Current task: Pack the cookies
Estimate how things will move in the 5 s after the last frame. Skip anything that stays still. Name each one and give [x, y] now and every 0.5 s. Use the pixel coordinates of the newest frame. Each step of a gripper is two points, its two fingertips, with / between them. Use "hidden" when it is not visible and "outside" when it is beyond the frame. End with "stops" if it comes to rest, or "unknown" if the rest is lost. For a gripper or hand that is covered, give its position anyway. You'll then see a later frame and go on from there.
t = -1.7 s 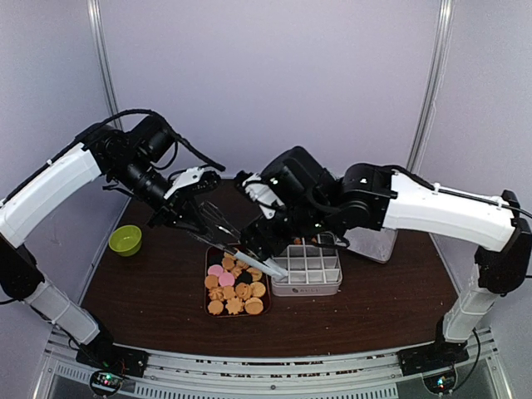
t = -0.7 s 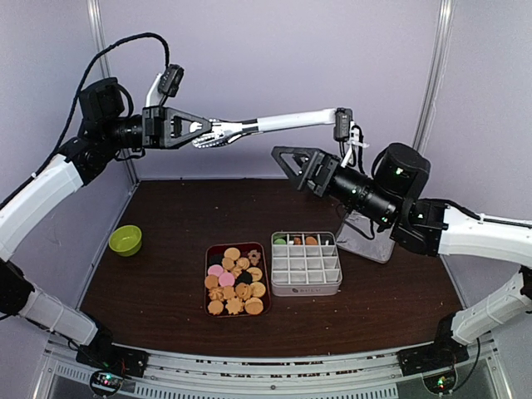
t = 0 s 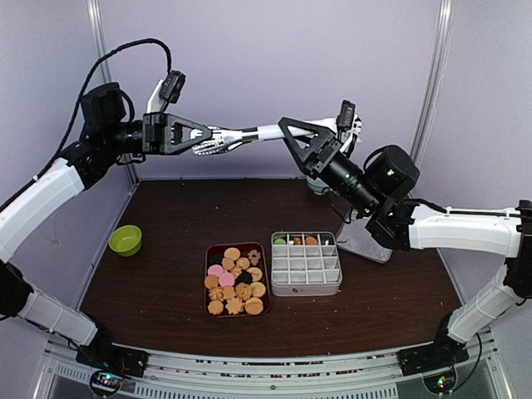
white-handled metal tongs: [266, 133] [268, 150] [270, 170] [266, 216] [260, 242] [245, 267] [237, 279] [236, 279] [235, 278] [235, 274] [236, 281]
flower-shaped cookie: [234, 306] [234, 306] [234, 306] [234, 306] [234, 306] [234, 306] [226, 307] [208, 309] [196, 310] stops
robot's left gripper: [211, 134]/[211, 134] [212, 138]/[211, 138] [195, 174]/[196, 179] [160, 204]/[169, 216] [157, 223]/[166, 234] [155, 225]/[164, 236] [155, 225]/[164, 236] [156, 225]/[165, 235] [159, 228]/[166, 237] [160, 242]/[165, 252] [160, 244]/[165, 254]
robot's right gripper: [282, 122]/[284, 134] [278, 121]/[276, 129] [269, 159]/[277, 163] [258, 219]/[271, 216] [247, 245]/[260, 239] [227, 272]/[242, 262] [224, 279]/[240, 267] [226, 270]/[235, 263] [226, 257]/[234, 252] [225, 254]/[233, 249] [226, 264]/[235, 256]

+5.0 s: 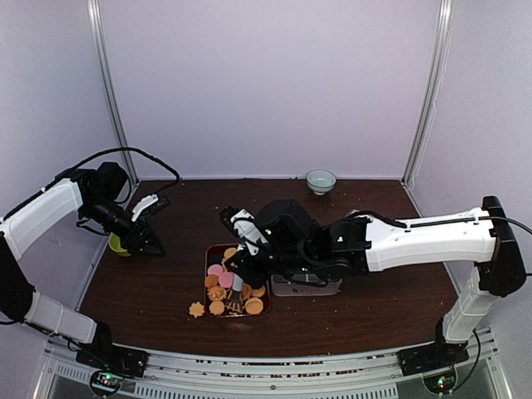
white-handled metal tongs: [238, 282] [241, 279] [244, 276] [246, 280] [247, 284] [251, 269] [255, 254] [245, 241] [235, 230] [231, 221] [227, 210]
round tan cookie: [254, 306] [254, 306] [254, 306] [255, 306] [255, 305] [283, 310] [311, 314] [316, 315] stops
robot's left gripper: [160, 244]/[165, 254] [160, 246]/[164, 255] [161, 249]/[164, 257] [161, 250]/[164, 258] [161, 250]/[164, 258] [164, 250]/[166, 258] [171, 252]/[171, 259] [196, 250]/[192, 260] [205, 247]/[201, 254] [202, 261]/[202, 261] [204, 250]/[203, 250]
robot's right gripper: [226, 265]/[235, 258] [229, 266]/[237, 258] [233, 258]/[241, 251] [233, 255]/[241, 249] [231, 254]/[247, 242] [232, 254]/[240, 248] [238, 231]/[246, 226] [249, 186]/[256, 186] [241, 182]/[247, 183] [237, 180]/[245, 183] [245, 184]/[257, 190]

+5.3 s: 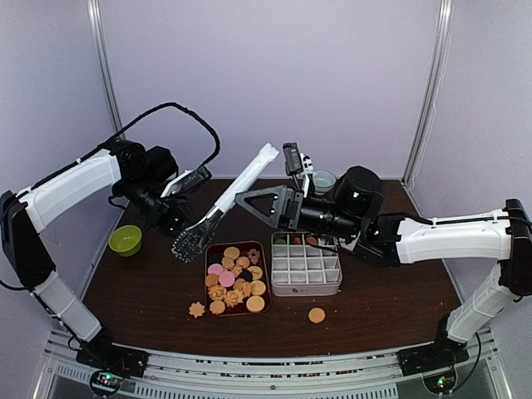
white-handled metal tongs: [224, 204] [224, 202] [221, 206] [215, 222] [208, 237] [193, 255] [177, 274] [172, 279] [168, 280] [164, 284] [164, 290]
robot's left gripper: [204, 240]/[204, 240] [203, 240]/[203, 240] [202, 244]/[202, 244] [203, 246]/[199, 249] [165, 227]/[166, 237] [156, 237]/[159, 246] [156, 240]/[159, 248] [155, 239]/[158, 248] [155, 240]/[158, 248] [159, 239]/[162, 245] [165, 251]/[167, 257]
robot's right gripper: [236, 199]/[242, 201] [222, 191]/[226, 193] [220, 195]/[225, 198] [221, 197]/[224, 199] [202, 226]/[212, 222] [174, 262]/[186, 253] [164, 270]/[175, 260] [162, 282]/[173, 268] [158, 279]/[171, 263] [167, 280]/[175, 271] [167, 287]/[182, 269]

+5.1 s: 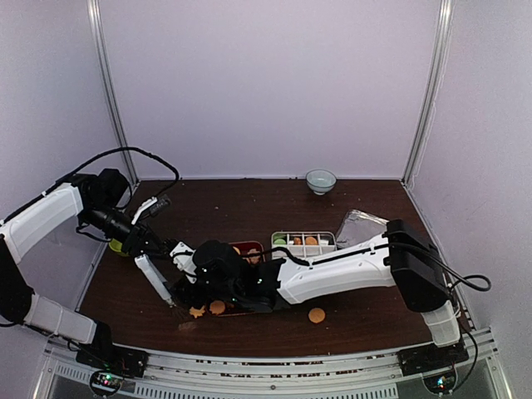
white-handled metal tongs: [164, 291] [149, 306] [137, 318] [137, 318] [139, 314] [147, 299] [168, 252] [193, 196] [196, 192] [197, 195] [198, 198]
robot's left gripper: [167, 251]/[168, 257] [169, 254]/[171, 261] [138, 297]/[138, 308] [143, 305]/[141, 315] [147, 306]/[146, 313] [150, 306]/[149, 307] [183, 210]/[183, 211] [205, 191]/[205, 191] [204, 183]/[204, 183] stops
robot's right gripper: [167, 288]/[184, 268] [178, 286]/[198, 263] [196, 277]/[217, 256] [203, 274]/[223, 256] [232, 267]/[253, 251] [239, 264]/[259, 251] [236, 237]/[258, 226] [196, 207]/[213, 199] [186, 221]/[198, 216] [200, 215]/[211, 212] [195, 205]/[196, 204]

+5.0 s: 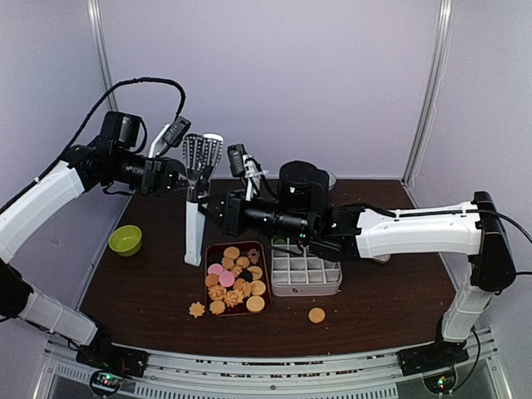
white-handled metal tongs: [198, 198] [209, 239] [219, 263] [224, 276] [229, 272] [231, 233] [229, 178] [228, 180] [227, 179] [229, 184] [231, 202]
robot's left gripper: [205, 186]/[204, 186] [175, 165]/[169, 184] [177, 239]/[167, 255] [181, 258]/[176, 265] [185, 265]/[185, 266] [189, 229]/[189, 229] [203, 213]/[203, 214] [201, 217]/[201, 217] [200, 219]/[200, 219] [198, 226]/[198, 226] [202, 218]/[190, 235]
robot's right gripper: [195, 205]/[196, 204] [222, 245]/[223, 244] [227, 265]/[228, 264] [229, 269]/[230, 268] [226, 269]/[235, 259] [283, 182]/[311, 179] [250, 178]/[265, 179] [236, 164]/[240, 166] [238, 162]/[238, 164] [234, 168]/[235, 168] [232, 190]/[235, 189]

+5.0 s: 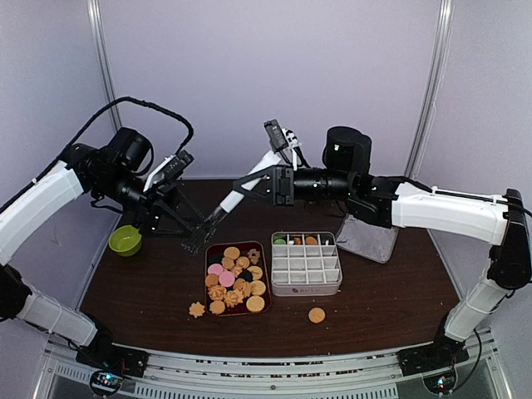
white-handled metal tongs: [233, 199] [203, 249] [191, 270] [184, 278] [183, 280] [183, 282] [183, 282] [183, 281] [204, 254] [270, 231] [324, 212]
flower-shaped cookie: [196, 310] [196, 310] [196, 310] [196, 310] [197, 309] [197, 309] [197, 308] [198, 307] [211, 284] [271, 256] [320, 234]
robot's left gripper: [202, 220]/[191, 234] [165, 195]/[170, 217] [149, 195]/[159, 216] [149, 196]/[159, 217] [147, 195]/[157, 217] [145, 195]/[156, 216] [145, 195]/[156, 216] [145, 195]/[156, 216] [129, 203]/[145, 220] stops
robot's right gripper: [233, 187]/[236, 186] [198, 242]/[206, 233] [178, 273]/[186, 262] [171, 276]/[179, 263] [170, 282]/[178, 268] [171, 288]/[180, 272] [173, 289]/[181, 274] [174, 287]/[181, 274] [192, 231]/[201, 221] [290, 202]/[300, 197] [322, 196]/[333, 192]

